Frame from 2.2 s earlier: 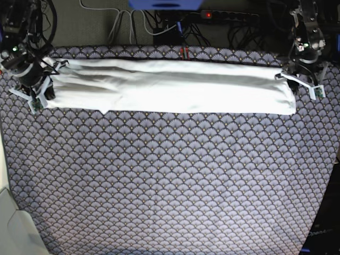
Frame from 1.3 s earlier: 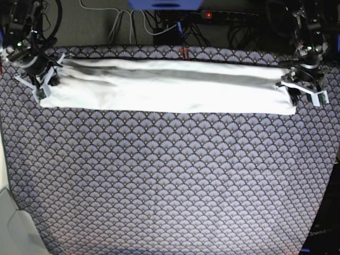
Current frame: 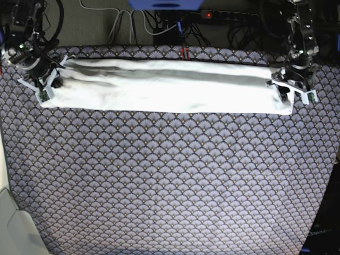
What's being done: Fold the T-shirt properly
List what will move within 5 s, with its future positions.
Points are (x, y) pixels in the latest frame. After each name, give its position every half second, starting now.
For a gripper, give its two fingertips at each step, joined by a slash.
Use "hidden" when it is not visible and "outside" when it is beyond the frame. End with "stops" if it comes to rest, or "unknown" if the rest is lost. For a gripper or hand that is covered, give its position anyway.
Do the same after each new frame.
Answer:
white T-shirt: (170, 87) (169, 87) (167, 86) (152, 87) (137, 88) (136, 88) (136, 87) (134, 87) (133, 87) stops
robot's left gripper: (295, 95)/(281, 99) (289, 96)/(284, 97) (282, 93)/(279, 94) (201, 107)/(198, 107) (150, 105)/(147, 103) (149, 101)/(147, 100) (142, 104)/(139, 103) (130, 99)/(118, 93) (168, 95)/(166, 94) (175, 95)/(164, 91) (174, 95)/(164, 91)
robot's right gripper: (62, 85)/(61, 85) (63, 84)/(62, 85) (63, 85)/(62, 85) (63, 85)/(62, 85) (62, 84)/(61, 84) (62, 83)/(61, 83) (62, 83)/(61, 83) (62, 83)/(61, 83) (62, 84)/(61, 84) (54, 93)/(53, 93) (49, 93)/(48, 93)

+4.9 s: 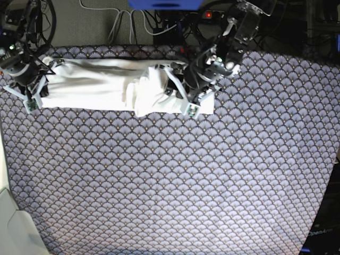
white T-shirt: (131, 87) (131, 87) (131, 87) (131, 87) (130, 88) (130, 87) (138, 88) (147, 89) (157, 90) (166, 91) (170, 91)
robot's left gripper: (174, 95)/(164, 91) (175, 96)/(164, 92) (178, 101)/(168, 97) (186, 103)/(175, 98) (218, 123)/(207, 120) (234, 106)/(224, 105) (226, 103)/(215, 103) (245, 106)/(234, 105) (277, 100)/(267, 101) (291, 92)/(280, 94) (294, 81)/(284, 82)
robot's right gripper: (47, 94)/(46, 94) (57, 88)/(40, 95) (58, 85)/(42, 91) (54, 81)/(39, 84) (55, 87)/(45, 89) (50, 88)/(48, 88) (54, 100)/(52, 101) (85, 98)/(83, 99) (117, 102)/(115, 103) (169, 96)/(167, 98) (196, 96)/(194, 98)

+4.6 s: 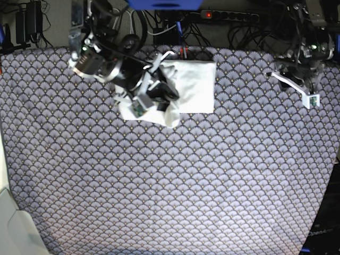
white T-shirt: (167, 91) (171, 91) (173, 91) (174, 91) (175, 90) stops
robot's left gripper: (290, 88)/(280, 89) (295, 84)/(285, 86) (298, 82)/(288, 84) (298, 82)/(288, 84) (297, 82)/(287, 84) (296, 82)/(287, 84) (297, 82)/(287, 84) (277, 91)/(268, 93) (229, 106)/(220, 106) (221, 97)/(212, 99) (217, 101)/(195, 102)
robot's right gripper: (176, 96)/(174, 98) (200, 98)/(198, 100) (206, 93)/(205, 95) (217, 85)/(211, 92) (216, 89)/(206, 100) (192, 85)/(190, 87) (171, 81)/(169, 83) (172, 85)/(171, 88) (168, 101)/(166, 103) (158, 92)/(156, 94) (159, 93)/(157, 95)

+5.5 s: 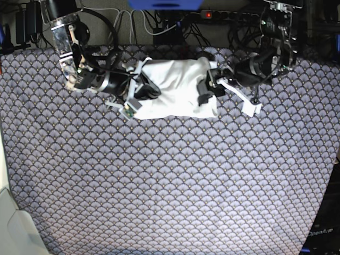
white T-shirt: (176, 89) (176, 90) (175, 91) (172, 97) (160, 106) (146, 106) (138, 106) (135, 107) (136, 112) stops
robot's left gripper: (219, 88)/(199, 92) (204, 93)/(184, 97) (197, 92)/(192, 93) (197, 109)/(192, 110) (171, 129)/(166, 127) (148, 131)/(144, 126) (131, 129)/(129, 123) (132, 131)/(130, 125) (132, 156)/(118, 127) (160, 154)/(140, 128) (158, 147)/(138, 120)
robot's right gripper: (159, 93)/(157, 95) (159, 96)/(157, 98) (159, 96)/(157, 98) (156, 97)/(155, 99) (148, 104)/(146, 106) (115, 104)/(113, 105) (90, 105)/(88, 107) stops

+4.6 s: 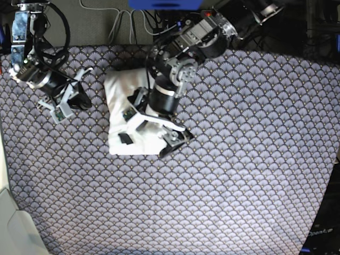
robot's left gripper: (161, 155)/(139, 129) (153, 143)/(137, 120) (145, 141)/(143, 139) (140, 138)/(139, 136) (170, 174)/(168, 172) (241, 144)/(238, 143) (255, 93)/(252, 92) (240, 34)/(240, 34) (231, 1)/(231, 1) (220, 2)/(220, 2) (233, 9)/(233, 9)
robot's right gripper: (91, 106)/(89, 107) (91, 106)/(89, 107) (91, 106)/(89, 107) (90, 105)/(88, 107) (106, 106)/(104, 107) (127, 87)/(125, 88) (122, 80)/(120, 82) (88, 25)/(87, 25) outside outside (95, 7)/(94, 8)

